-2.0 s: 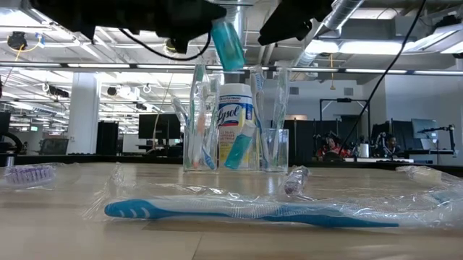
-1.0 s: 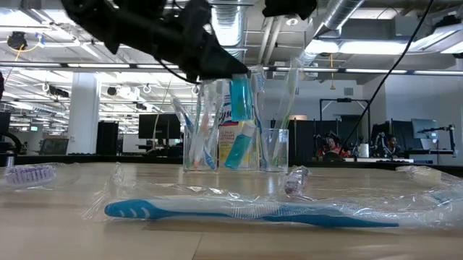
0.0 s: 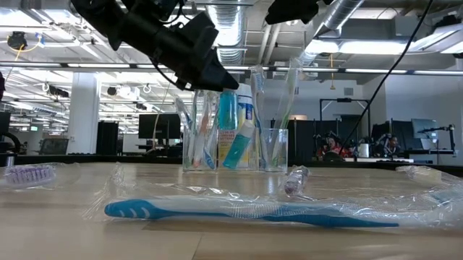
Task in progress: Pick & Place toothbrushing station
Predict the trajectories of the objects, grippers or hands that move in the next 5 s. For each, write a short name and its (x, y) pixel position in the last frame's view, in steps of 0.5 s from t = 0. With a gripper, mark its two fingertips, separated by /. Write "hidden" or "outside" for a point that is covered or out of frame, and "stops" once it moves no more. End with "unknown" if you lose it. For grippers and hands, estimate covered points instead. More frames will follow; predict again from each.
small teal mouthwash bottle: (228, 105) (228, 105) (234, 121) (240, 136) (243, 145) stops
robot's left gripper: (233, 89)/(236, 87) (232, 89)/(236, 87) (232, 90)/(237, 86) (233, 85)/(239, 80) (238, 68)/(242, 60) (237, 54)/(240, 45) (237, 52)/(240, 43) (238, 51)/(241, 41) (238, 48)/(241, 36) stops
robot's right gripper: (269, 14)/(267, 21) (269, 14)/(267, 21) (269, 14)/(267, 21) (270, 16)/(267, 23) (299, 22)/(292, 31) (381, 50)/(375, 62) (417, 101)/(419, 107) (461, 152)/outside outside outside outside

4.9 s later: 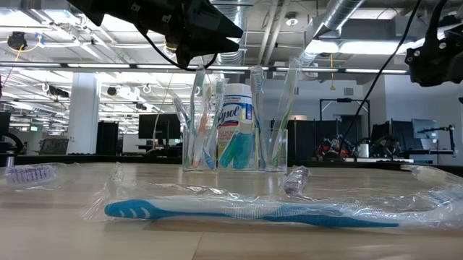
wrapped orange and white toothbrush: (441, 177) (438, 163) (418, 101) (395, 45) (370, 22) (343, 7) (316, 5) (290, 11) (283, 16) stops
robot's left gripper: (238, 47)/(241, 36) (238, 47)/(241, 36) (238, 47)/(241, 35) (240, 40)/(243, 27) (246, 7)/outside outside outside outside outside stops
robot's right gripper: outside outside (420, 102)/(420, 102) (362, 33)/(362, 33) (317, 5)/(317, 5) outside outside outside outside outside outside

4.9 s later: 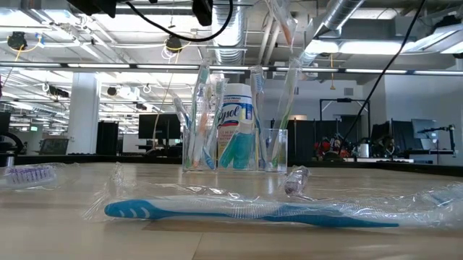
wrapped orange and white toothbrush: (282, 18) (279, 19) (274, 25) (272, 27) (283, 27) (292, 29) (285, 34) (285, 42) (283, 55) (277, 77) (268, 105)
robot's right gripper: outside outside outside outside outside outside (275, 11)/(276, 12) (273, 30)/(273, 30) (282, 47)/(282, 47) (271, 66)/(272, 66) (264, 93)/(264, 94)

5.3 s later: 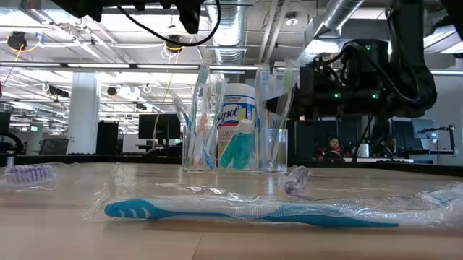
wrapped orange and white toothbrush: (265, 116) (265, 117) (265, 117) (277, 118) (279, 119) (282, 119) stops
robot's right gripper: (262, 105)/(263, 106) (261, 105)/(262, 107) (260, 102)/(263, 107) (260, 95)/(263, 103) (270, 56)/(273, 65) (298, 33)/(294, 44) (345, 22)/(328, 38) (430, 62)/(395, 85) outside outside outside

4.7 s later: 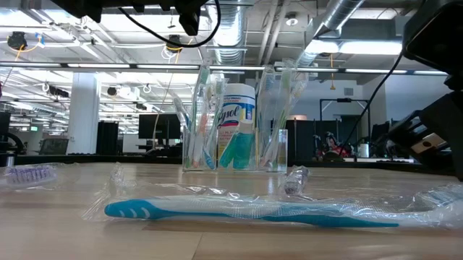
wrapped blue and white toothbrush: (285, 211) (285, 211) (285, 211) (285, 211) (284, 211) (286, 211) (284, 212) (281, 210) (288, 210) (296, 184) (291, 133)
robot's right gripper: outside outside/(460, 194) outside/(453, 192) outside outside outside outside outside outside outside outside

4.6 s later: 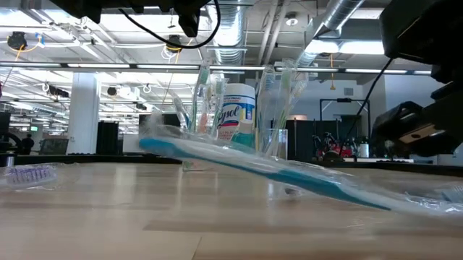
wrapped blue and white toothbrush: (298, 177) (290, 122) (281, 67) (273, 30) (266, 19) (258, 9) (256, 6) (259, 8) (251, 3) hidden hidden
robot's left gripper: outside outside outside outside (219, 0)/outside (204, 14)/outside (195, 14)/(195, 5) (201, 16)/(201, 15) (206, 15)/(206, 15) outside outside
robot's right gripper: outside (460, 193)/(459, 193) (390, 89)/(389, 89) (365, 16)/(365, 16) (351, 6)/(351, 6) (349, 7)/(349, 7) (348, 7)/(348, 7) (354, 6)/(352, 6) outside/(363, 2) outside outside

